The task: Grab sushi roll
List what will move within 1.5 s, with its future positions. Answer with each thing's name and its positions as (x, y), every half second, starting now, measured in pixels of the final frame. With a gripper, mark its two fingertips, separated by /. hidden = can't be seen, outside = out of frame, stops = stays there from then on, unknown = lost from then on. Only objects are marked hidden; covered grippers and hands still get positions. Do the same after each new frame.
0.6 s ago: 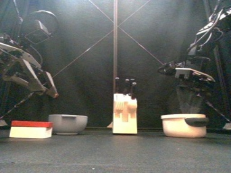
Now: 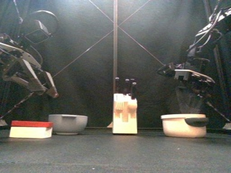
right gripper: (185, 121)/(195, 121) (182, 124)/(195, 125) (179, 128)/(195, 129) (180, 129)/(191, 130)

